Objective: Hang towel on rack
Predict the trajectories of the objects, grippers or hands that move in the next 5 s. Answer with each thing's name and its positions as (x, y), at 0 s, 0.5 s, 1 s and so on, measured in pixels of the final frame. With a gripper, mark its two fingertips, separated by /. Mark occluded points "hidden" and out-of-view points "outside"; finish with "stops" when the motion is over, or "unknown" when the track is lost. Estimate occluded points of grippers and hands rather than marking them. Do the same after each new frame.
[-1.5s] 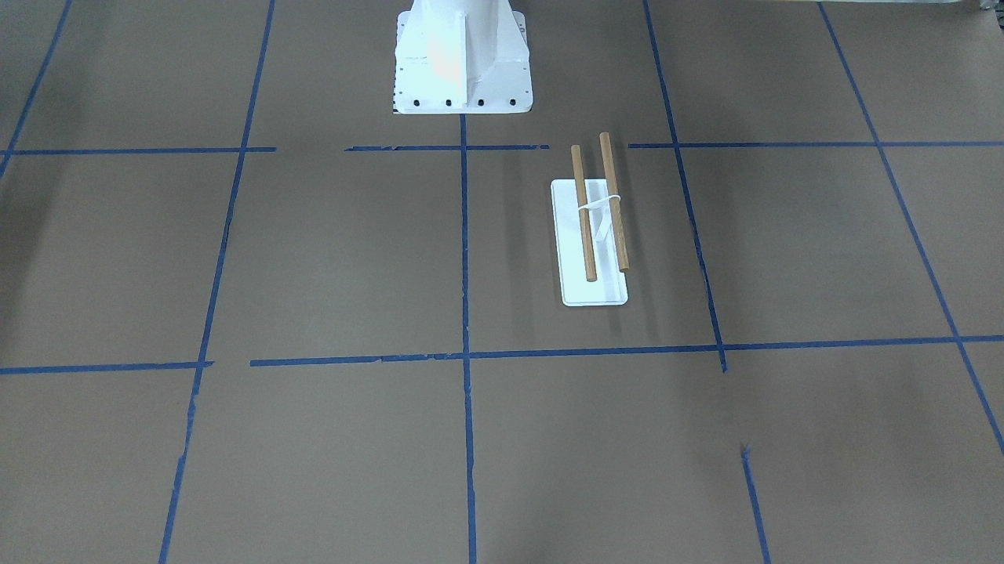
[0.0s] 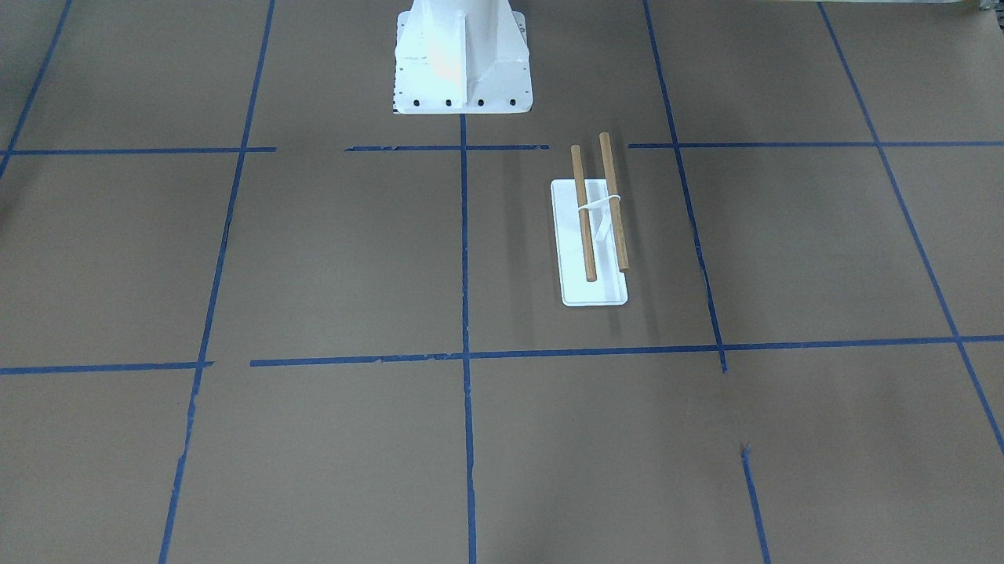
purple towel: hidden hidden hidden hidden hidden (16, 306) (35, 341) (145, 339) (350, 285) (419, 234) (484, 185)
robot's left gripper: outside outside outside outside outside outside outside outside (933, 261)/(886, 240) (731, 234)/(680, 200) (694, 221)/(648, 173)
robot's right gripper: outside outside outside outside outside outside outside (140, 324)/(134, 327) (339, 252)/(333, 255) (434, 185)/(430, 188) (472, 151)/(468, 155)

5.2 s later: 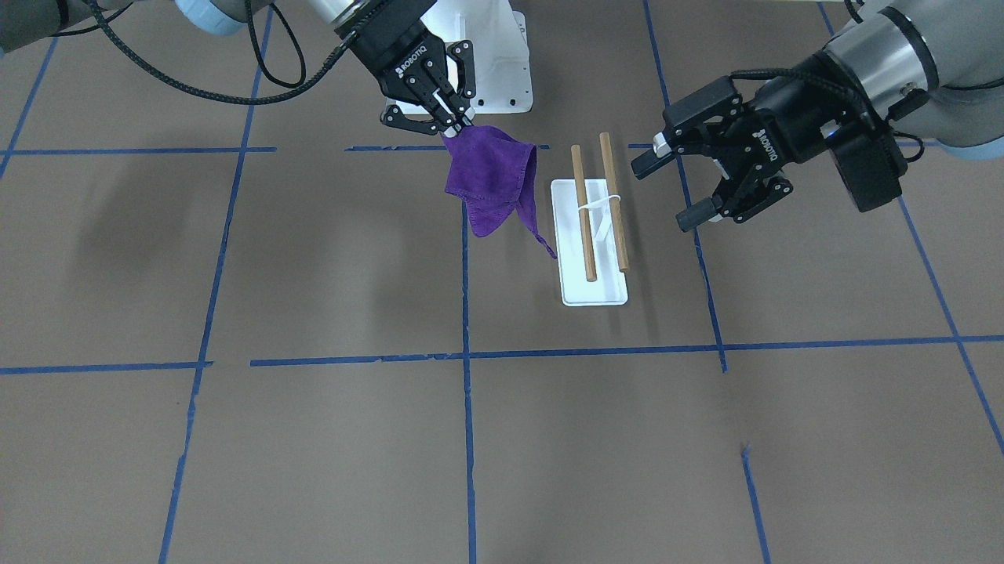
purple towel: (493, 177) (495, 172) (497, 168) (497, 168) (497, 168) (497, 168) (506, 180) (545, 232) (534, 217) (523, 202) (537, 207)
robot's left gripper: (676, 224)/(634, 174) (605, 219)/(572, 176) (567, 204)/(533, 163) (539, 187)/(506, 148) (519, 177)/(496, 150) (509, 170)/(499, 158) (504, 162)/(504, 161) (505, 162)/(504, 161) (507, 150)/(506, 149) (522, 110)/(521, 110) (531, 143)/(531, 142)
robot's right gripper: (479, 142)/(475, 146) (483, 132)/(479, 136) (484, 131)/(480, 135) (485, 130)/(481, 134) (486, 128)/(483, 132) (486, 128)/(482, 132) (493, 119)/(476, 136) (500, 90)/(452, 141) (487, 85)/(434, 138) (377, 102)/(312, 152) (207, 171)/(126, 205)

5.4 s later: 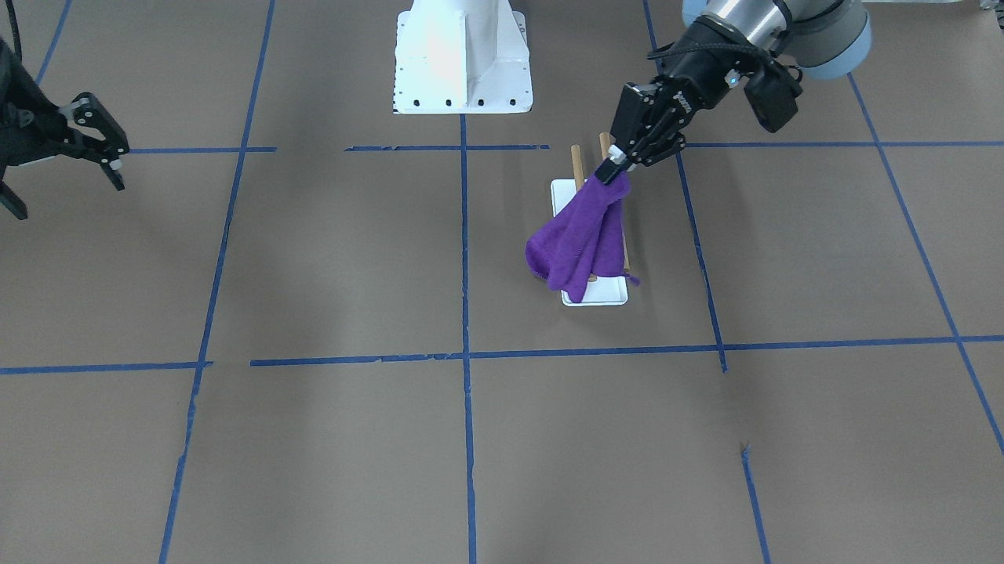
purple towel: (582, 238) (591, 225) (600, 213) (604, 214) (607, 215) (599, 220) (591, 224) stops
robot's left gripper: (602, 182)/(601, 181) (652, 148)/(651, 148) (654, 140)/(653, 139) (684, 162)/(684, 162) (698, 185)/(698, 185) (700, 198)/(699, 198) (712, 211)/(701, 210) (744, 209)/(702, 205) (809, 222)/(754, 220) (902, 248)/(832, 250) (985, 252)/(910, 248)
robot's right gripper: (120, 188)/(32, 215) (95, 190)/(6, 215) (94, 189)/(5, 215) (88, 190)/outside (1, 203)/outside outside outside outside outside outside outside

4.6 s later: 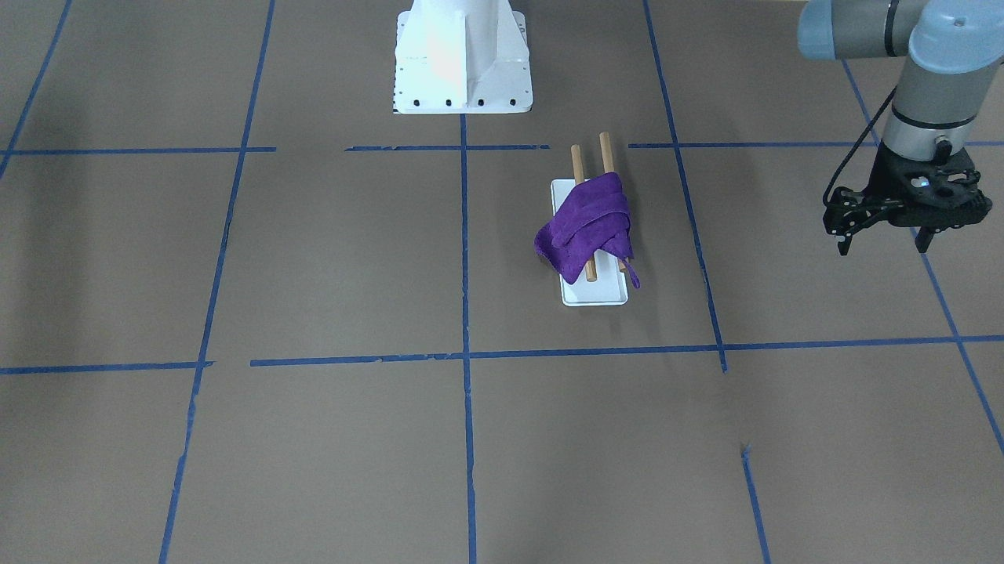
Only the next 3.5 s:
robot's left gripper: (913, 249)/(841, 251) (996, 252)/(920, 248) outside outside stops

